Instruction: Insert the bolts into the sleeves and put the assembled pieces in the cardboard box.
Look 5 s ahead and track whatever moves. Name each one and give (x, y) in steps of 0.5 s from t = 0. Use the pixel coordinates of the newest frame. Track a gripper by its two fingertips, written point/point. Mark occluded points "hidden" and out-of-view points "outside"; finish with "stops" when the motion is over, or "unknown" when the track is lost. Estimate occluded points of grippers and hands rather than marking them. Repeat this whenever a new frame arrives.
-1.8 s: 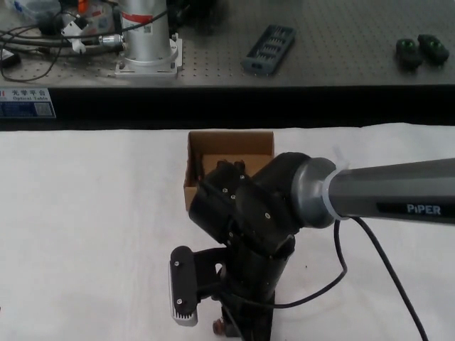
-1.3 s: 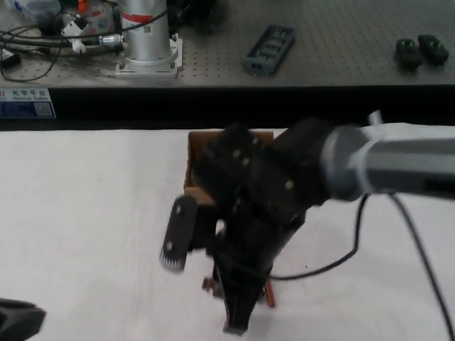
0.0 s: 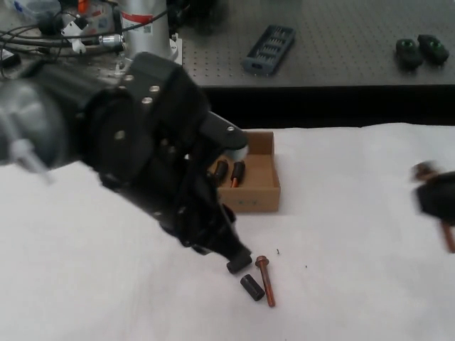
copper bolt: (437, 207) hidden hidden hidden hidden hidden (424, 105) (315, 93) (250, 126) (269, 129) (265, 147)
black sleeve: (239, 263) (239, 263) (239, 263) hidden hidden hidden (240, 222) (253, 235) (272, 217) (273, 214) (271, 222)
robot's left gripper: (243, 177)/(257, 190) (270, 183)/(283, 195) (265, 210)/(274, 221) (269, 223)/(278, 234) (272, 224)/(278, 232) (275, 159)/(285, 165) (258, 165)/(268, 172) (226, 164)/(233, 180) (246, 158)/(253, 182) (243, 151)/(250, 177) (244, 160)/(250, 185)
robot's right gripper: (430, 194)/(435, 191) outside outside outside outside outside (448, 90)/(453, 88) (294, 62)/(297, 60) (242, 97)/(245, 92) (263, 100)/(266, 93) (258, 127)/(260, 121)

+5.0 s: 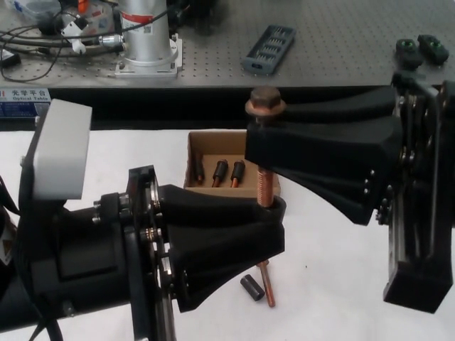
copper bolt: (265, 147) (272, 157) (261, 171) (240, 172) (241, 151) (244, 134) (249, 136) (246, 168) (249, 180) (250, 184) (250, 184)
black sleeve: (271, 222) (271, 215) (261, 185) (243, 163) (244, 141) hidden (251, 131) (249, 166) (252, 176) (254, 180) (254, 180)
robot's left gripper: (244, 160)/(250, 185) (245, 163)/(251, 188) (231, 131)/(239, 155) (215, 85)/(227, 97) (263, 70)/(277, 72) (266, 74)/(278, 76) (272, 85)/(282, 88) (263, 124)/(272, 126) (269, 142)/(284, 145) (278, 106)/(286, 106) (251, 68)/(253, 68)
robot's right gripper: (258, 127)/(260, 121) (270, 144)/(273, 138) (264, 190)/(281, 156) (326, 156)/(350, 129) (452, 206)/outside outside outside outside outside outside (381, 269)/(390, 265)

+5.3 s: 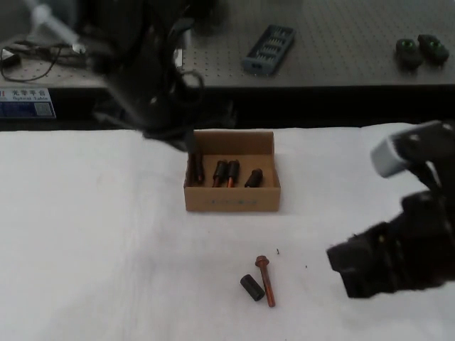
black sleeve: (252, 287) (252, 287) (252, 287) (253, 286) (254, 282) (256, 278) (257, 276) hidden (434, 278) hidden hidden
robot's left gripper: (217, 90)/(219, 90) (163, 139)/(165, 139) (117, 205)/(119, 205) (106, 201)/(108, 201) (104, 209)/(106, 209) (104, 210)/(106, 210) (117, 220)/(133, 222) (201, 214)/(224, 215) (265, 202)/(288, 201) (287, 214)/(309, 212) (289, 234)/(311, 232)
robot's right gripper: (339, 259)/(357, 251) (275, 263)/(289, 255) (252, 307)/(265, 297) (233, 272)/(245, 261) (239, 291)/(251, 281) (247, 290)/(253, 285) (261, 245)/(267, 240) (358, 278)/(365, 273) outside outside outside

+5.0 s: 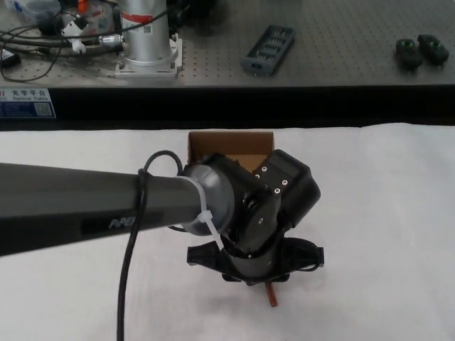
copper bolt: (267, 281) (264, 280) (265, 251) (257, 214) (269, 198) (299, 192) (297, 202) (291, 209) stops
black sleeve: hidden hidden hidden (408, 254) (356, 278) (269, 318) (246, 335) (253, 314) (261, 296) (270, 280) (280, 258)
robot's left gripper: (289, 234)/(311, 232) (292, 238)/(310, 236) (306, 232)/(312, 231) (288, 130)/(295, 130) (290, 154)/(296, 157) (312, 95)/(317, 101) (301, 107)/(304, 115) (275, 146)/(278, 157) (275, 146)/(278, 157) (275, 145)/(278, 156) (273, 142)/(276, 153)
robot's right gripper: outside outside outside (428, 257)/(436, 254) (347, 302)/(351, 296) (262, 327)/(264, 316) (247, 340)/(250, 329) (252, 317)/(255, 305) (263, 297)/(266, 286) (268, 284)/(272, 274) (278, 265)/(282, 255)

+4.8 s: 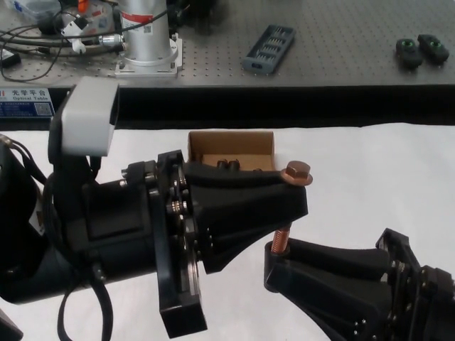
black sleeve: hidden hidden hidden hidden (254, 180) (254, 180) (254, 180) (254, 180) (255, 180) (264, 183) (264, 183)
copper bolt: (288, 210) (292, 215) (296, 221) (306, 196) (328, 128) (276, 126) (247, 137) (238, 158) (247, 166) (251, 178) (251, 178)
black sleeve: (276, 266) (285, 246) (294, 226) (308, 186) (326, 118) (274, 117) (245, 130) (237, 152) (245, 161) (255, 174) (255, 174)
bolt with black sleeve: (220, 174) hidden hidden hidden (220, 174) (220, 174) (220, 174) (220, 174) (220, 174) (210, 174) (210, 174)
robot's left gripper: (273, 142)/(276, 153) (275, 150)/(277, 160) (272, 132)/(281, 172) (228, 82)/(247, 89) (174, 86)/(175, 86) (153, 131)/(154, 131) (76, 167)/(76, 167) (51, 201)/(52, 201) (50, 238)/(51, 238) (48, 236)/(48, 236) (6, 206)/(6, 206)
robot's right gripper: (274, 272)/(278, 262) (283, 258)/(286, 248) (291, 241)/(295, 232) (294, 164)/(300, 161) (327, 118)/(334, 118) (271, 108)/(277, 108) (238, 128)/(244, 129) (237, 151)/(243, 151) (244, 153)/(254, 154) (248, 138)/(250, 138) (271, 89)/(274, 88)

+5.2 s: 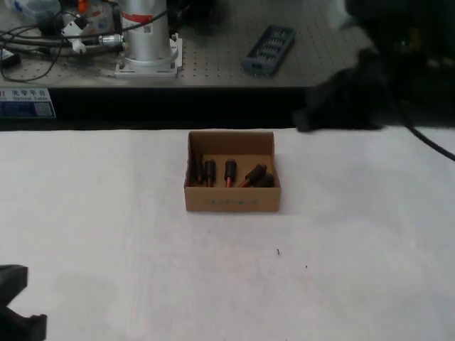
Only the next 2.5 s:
robot's left gripper: (1, 203)/(2, 203) (34, 235)/(34, 235) (40, 281)/(41, 281) outside outside outside
robot's right gripper: (316, 78)/(319, 78) (443, 152)/(447, 150) (433, 238)/(436, 236) outside outside outside

